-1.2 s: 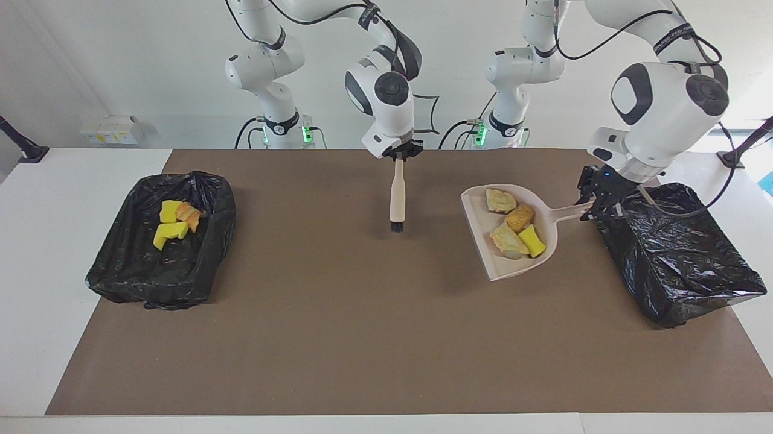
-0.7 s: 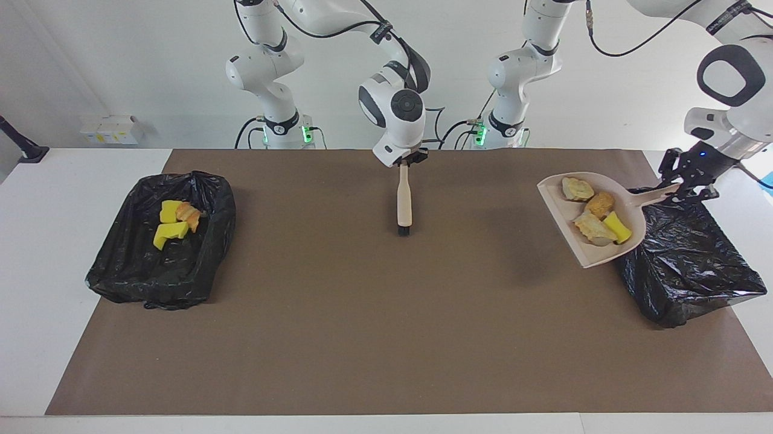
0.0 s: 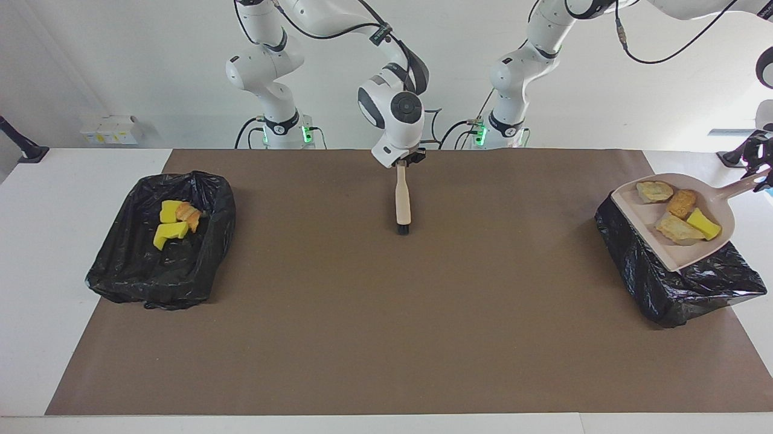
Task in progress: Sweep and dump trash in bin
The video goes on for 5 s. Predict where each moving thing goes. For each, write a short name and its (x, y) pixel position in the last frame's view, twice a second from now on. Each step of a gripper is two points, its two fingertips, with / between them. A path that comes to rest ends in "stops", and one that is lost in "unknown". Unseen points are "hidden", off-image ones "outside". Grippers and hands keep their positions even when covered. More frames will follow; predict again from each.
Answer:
beige dustpan: (678, 219) (708, 227) (724, 223) (739, 218) (729, 216) (684, 221) (624, 235) (588, 254) (555, 277) (503, 295) (440, 302)
small pale bread piece: (655, 190) (670, 202) (678, 199) (668, 200) (664, 199) hidden (663, 199) stops
golden brown bread piece: (681, 203) (702, 212) (675, 224) (656, 221) (651, 220) hidden (651, 219) stops
large pale bread piece: (678, 229) (695, 241) (670, 248) (662, 244) (661, 244) hidden (653, 250) stops
yellow sponge piece: (703, 223) (727, 233) (708, 241) (713, 242) hidden (710, 248) stops
robot's left gripper: (748, 177)/(759, 187) outside outside outside outside (758, 161)/(769, 172) (694, 181)/(705, 191) (635, 191)/(648, 199) (565, 205)/(579, 209) (492, 228)/(505, 228) (421, 244)/(433, 244)
robot's right gripper: (395, 165)/(407, 165) (379, 183)/(409, 183) (325, 213)/(360, 217) (248, 203)/(288, 207) (180, 158)/(224, 163) (176, 156)/(217, 161) (168, 157)/(208, 162) (157, 156)/(197, 160) (154, 158)/(195, 161) (155, 159)/(196, 162) (161, 160)/(202, 162)

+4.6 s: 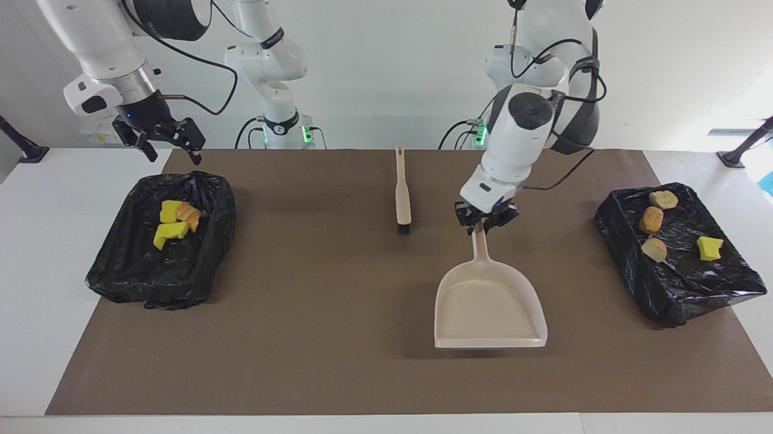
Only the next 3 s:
beige dustpan: (488, 299) (422, 304) (410, 303) stops
robot's left gripper: (468, 233)/(481, 233) (410, 245)/(421, 245) (401, 252)/(423, 252) (451, 259)/(484, 253) (521, 239)/(557, 235) (572, 207)/(613, 209) (584, 166)/(626, 168)

